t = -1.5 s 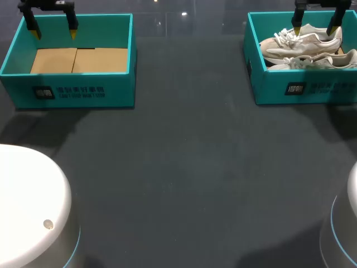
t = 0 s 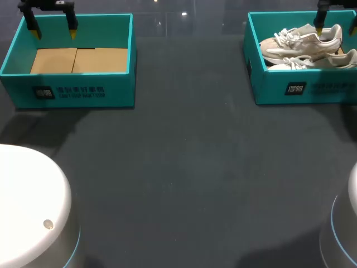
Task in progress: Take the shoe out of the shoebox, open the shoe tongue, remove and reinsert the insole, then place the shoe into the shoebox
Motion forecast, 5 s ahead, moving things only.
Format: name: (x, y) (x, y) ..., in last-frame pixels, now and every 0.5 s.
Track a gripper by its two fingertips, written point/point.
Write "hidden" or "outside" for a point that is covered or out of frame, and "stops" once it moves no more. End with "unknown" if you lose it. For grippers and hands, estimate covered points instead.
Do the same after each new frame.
white sneaker: (313, 67) (313, 67) (313, 67) (313, 67) (313, 67) (313, 67) (314, 67) (314, 64) (314, 58) (317, 49) (322, 33)
robot's right gripper: (319, 37)/(348, 35) (332, 47)/outside (337, 53)/outside (342, 58)/outside (345, 62)/outside (345, 66)/outside (343, 69)/outside (350, 68)/(356, 68) (353, 59)/outside outside outside

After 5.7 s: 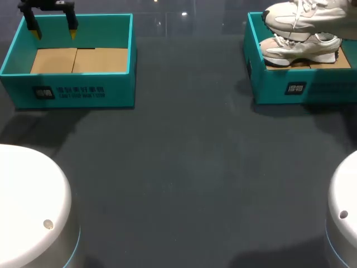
white sneaker: (316, 18) (293, 37) (280, 50) (262, 74) (252, 99) (231, 123) (206, 142) (197, 155) (189, 166) (185, 170) (183, 171)
robot's right gripper: outside (351, 31)/(356, 30) (337, 45)/(343, 44) (320, 69)/(326, 68) (309, 95)/(315, 95) (287, 113)/(292, 112) (259, 135)/(264, 134) (251, 150)/(256, 150) (242, 159)/(246, 159) (236, 165)/(240, 164) (227, 165)/(238, 163)

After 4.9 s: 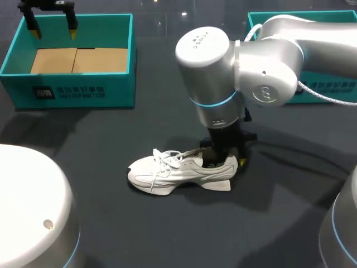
robot's right gripper: (229, 165)/(239, 164) (213, 154)/(244, 148) (227, 148)/(255, 136) (247, 158)/(263, 142) (272, 163)/(268, 145) (285, 167)/(269, 144) (288, 173)/(274, 146) (281, 175)/(273, 150) (276, 178)/(269, 153) (266, 179)/(260, 153) (256, 179)/(253, 154)

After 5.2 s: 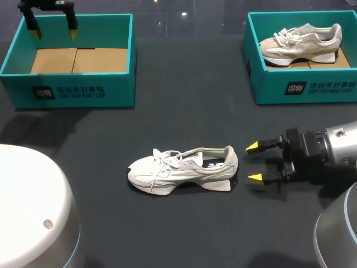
robot's left gripper: (43, 38)/(72, 38) (43, 38)/(72, 38) (43, 38)/(72, 38) (43, 38)/(72, 38) (43, 38)/(72, 38) (43, 38)/(72, 38) (43, 38)/(72, 38) (43, 38)/(72, 38) (44, 38)/(74, 38) (62, 57)/(93, 59) (69, 68)/(101, 71)
robot's right gripper: (250, 179)/(247, 155) (240, 181)/(239, 157) (233, 183)/(232, 158) (229, 182)/(228, 157) (223, 183)/(222, 158) (218, 183)/(216, 159) (214, 183)/(213, 161) (213, 182)/(210, 160) stops

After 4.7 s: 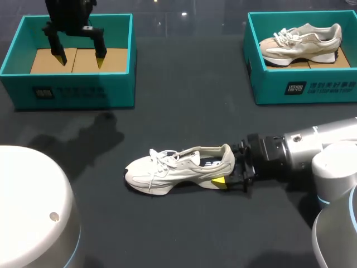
robot's left gripper: (68, 64)/(100, 66) (68, 69)/(101, 71) (95, 104)/(130, 104) (107, 112)/(143, 113) (124, 125)/(159, 127) (150, 138)/(185, 141) (159, 144)/(193, 145) (176, 150)/(208, 151) (182, 154)/(205, 156) (181, 158)/(203, 161) (179, 159)/(196, 162)

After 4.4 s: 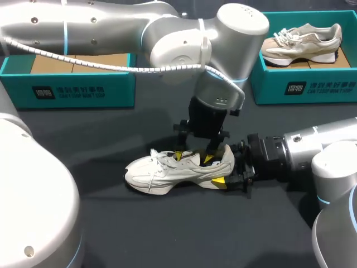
robot's left gripper: (181, 158)/(203, 160) (179, 160)/(198, 163) (182, 159)/(188, 159) (181, 156)/(182, 156) (163, 154)/(164, 154) (144, 164)/(145, 164) (137, 171)/(139, 170) (126, 167)/(139, 165) (140, 144)/(154, 143) (160, 135)/(172, 137) (178, 135)/(178, 135)

